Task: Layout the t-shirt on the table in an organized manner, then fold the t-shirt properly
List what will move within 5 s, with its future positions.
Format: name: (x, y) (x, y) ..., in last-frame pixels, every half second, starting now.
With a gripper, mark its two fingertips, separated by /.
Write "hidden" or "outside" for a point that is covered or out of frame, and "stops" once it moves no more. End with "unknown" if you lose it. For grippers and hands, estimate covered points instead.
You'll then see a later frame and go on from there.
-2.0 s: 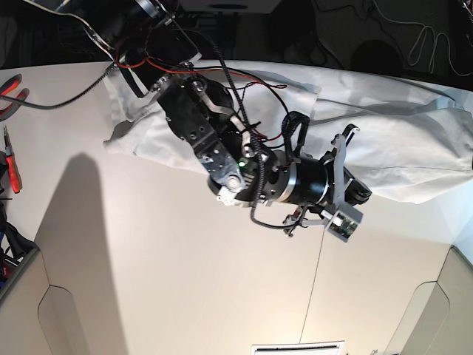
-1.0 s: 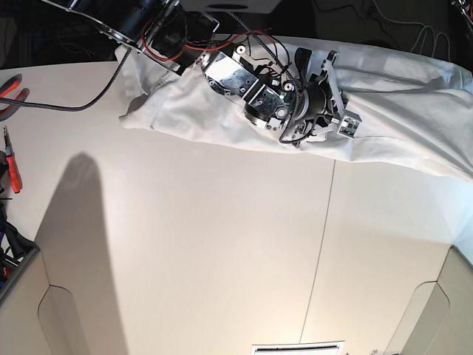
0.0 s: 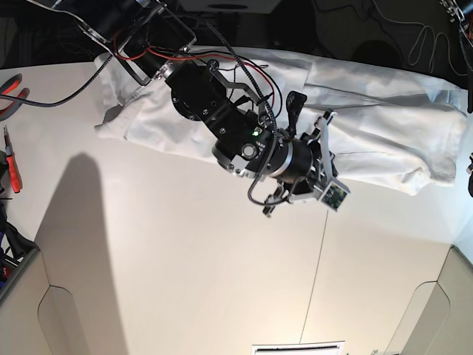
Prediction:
white t-shirt: (285, 116) (285, 116) (282, 116) (278, 116) (274, 117) (272, 117) (266, 117) (251, 115) (228, 108) (220, 103) (219, 99)
robot's left gripper: outside/(467, 191) outside/(463, 174) (466, 129)/(454, 138) (453, 124)/(444, 135) (436, 127)/(429, 138) (434, 134)/(433, 135) (409, 152)/(408, 153) (316, 126)/(315, 125) (251, 87)/(250, 85) (239, 96)/(233, 84) (322, 154)/(305, 137)
robot's right gripper: (326, 177)/(322, 181) (261, 219)/(245, 227) (212, 165)/(201, 169) (268, 119)/(257, 128) (256, 127)/(244, 136) (247, 138)/(234, 146) (151, 173)/(138, 174) (138, 176)/(126, 175) stops

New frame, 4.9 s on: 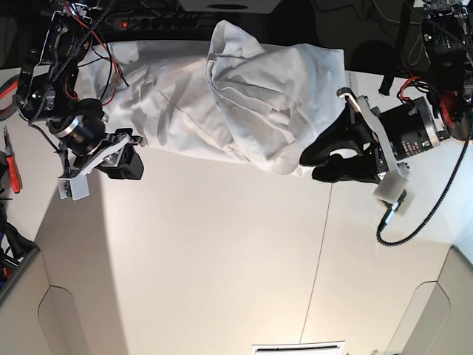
robot's left gripper: (317, 168)/(303, 152) (297, 127)/(281, 110) (300, 126)/(299, 125) (258, 116)/(256, 114) (219, 92)/(218, 90) (218, 104)/(208, 89) (263, 162)/(263, 161) (277, 156)/(277, 155) (306, 155)/(306, 154) (310, 135)/(310, 135) (293, 126)/(292, 125)
robot's right gripper: (138, 176)/(126, 176) (138, 176)/(126, 176) (138, 176)/(126, 176) (138, 176)/(126, 176) (139, 177)/(127, 176) (139, 177)/(127, 176) (183, 170)/(182, 170) (273, 117)/(273, 117) (238, 101)/(238, 101) (232, 103)/(232, 103) (232, 103)/(232, 103)

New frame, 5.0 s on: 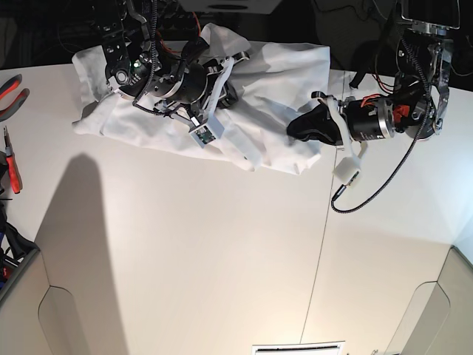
white t-shirt: (210, 101) (208, 101) (208, 101) (209, 103) (210, 103) (211, 103) (215, 108) (231, 132) (240, 146) stops
robot's left gripper: (293, 126)/(292, 125) (274, 152)/(273, 152) (285, 170)/(284, 170) (318, 206)/(318, 206) (323, 160)/(323, 160) (288, 123)/(288, 123) (289, 127)/(288, 126) (301, 144)/(300, 144) (312, 163)/(312, 163) stops
robot's right gripper: (232, 103)/(232, 103) (232, 103)/(232, 103) (232, 105)/(232, 105) (226, 155)/(226, 155) (260, 165)/(260, 165) (217, 163)/(217, 163) (198, 206)/(198, 206) (109, 178)/(108, 178) (82, 168)/(61, 164) (115, 149)/(93, 145) (127, 152)/(110, 145)

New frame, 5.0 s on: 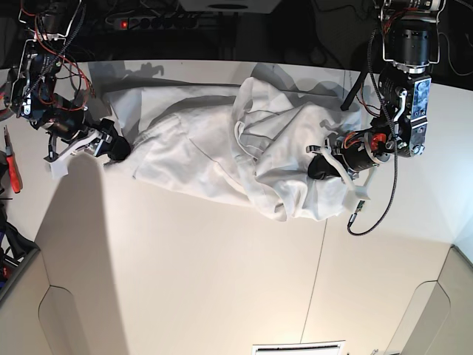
white t-shirt: (240, 146) (253, 148) (266, 150) (279, 152) (299, 154) (309, 156) (315, 161) (310, 174) (307, 177) (308, 181) (310, 184)
robot's left gripper: (312, 163)/(312, 163) (312, 163)/(312, 163) (313, 163)/(312, 163) (312, 164)/(311, 164) (304, 164)/(304, 164) (361, 211)/(360, 211) (375, 139)/(374, 139) (348, 138)/(347, 138) (345, 138)/(344, 138) stops
robot's right gripper: (127, 152)/(110, 145) (145, 147)/(130, 142) (139, 166)/(137, 166) (241, 181)/(239, 182) (326, 172)/(324, 174) (326, 180)/(324, 182) (341, 186)/(338, 188) (334, 166)/(332, 168) (326, 208)/(324, 209) (336, 211)/(318, 225) (369, 182)/(353, 199)

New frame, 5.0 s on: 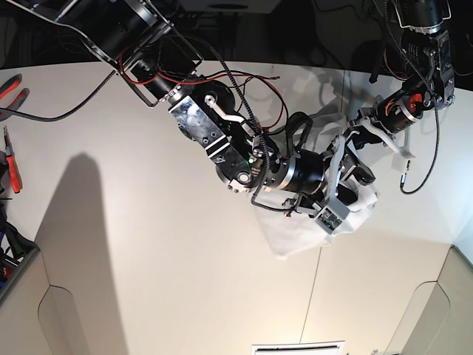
white t-shirt: (310, 184) (303, 184) (301, 184) (300, 184) (303, 186) (307, 188) (301, 186) (298, 185) (301, 185) stops
robot's left gripper: (344, 138)/(344, 138) (355, 149)/(354, 149) (430, 211)/(429, 212) (297, 228)/(297, 228) (309, 198)/(308, 198) (310, 197)/(309, 197) (302, 202)/(301, 202) (346, 265)/(345, 265) (355, 245)/(355, 245) stops
robot's right gripper: (370, 184)/(354, 200) (376, 267)/(357, 286) (244, 273)/(244, 273) (241, 194)/(241, 194) (241, 183)/(241, 183) (249, 198)/(249, 198) (249, 248)/(249, 248) (252, 265)/(252, 265) (279, 215)/(279, 215) (297, 196)/(297, 196) (294, 186)/(294, 186)

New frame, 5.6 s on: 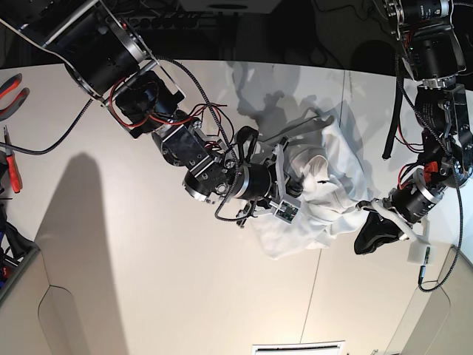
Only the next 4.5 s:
white t-shirt: (305, 186) (305, 186) (305, 187) (304, 189) (304, 189) (203, 228) (158, 200) (158, 191) stops
robot's left gripper: (355, 243)/(354, 243) (355, 243)/(354, 243) (355, 243)/(354, 243) (354, 239)/(354, 239) (354, 239)/(354, 239) (353, 238)/(352, 238) (354, 237)/(353, 237) (353, 230)/(353, 230) (352, 219)/(352, 219) (353, 219)/(352, 219)
robot's right gripper: (292, 189)/(292, 189) (291, 191)/(291, 191) (288, 187)/(288, 187) (280, 189)/(280, 189) (280, 189)/(280, 189) (185, 211)/(185, 211) (144, 190)/(144, 190) (249, 249)/(249, 249) (156, 246)/(156, 247) (139, 208)/(139, 208)

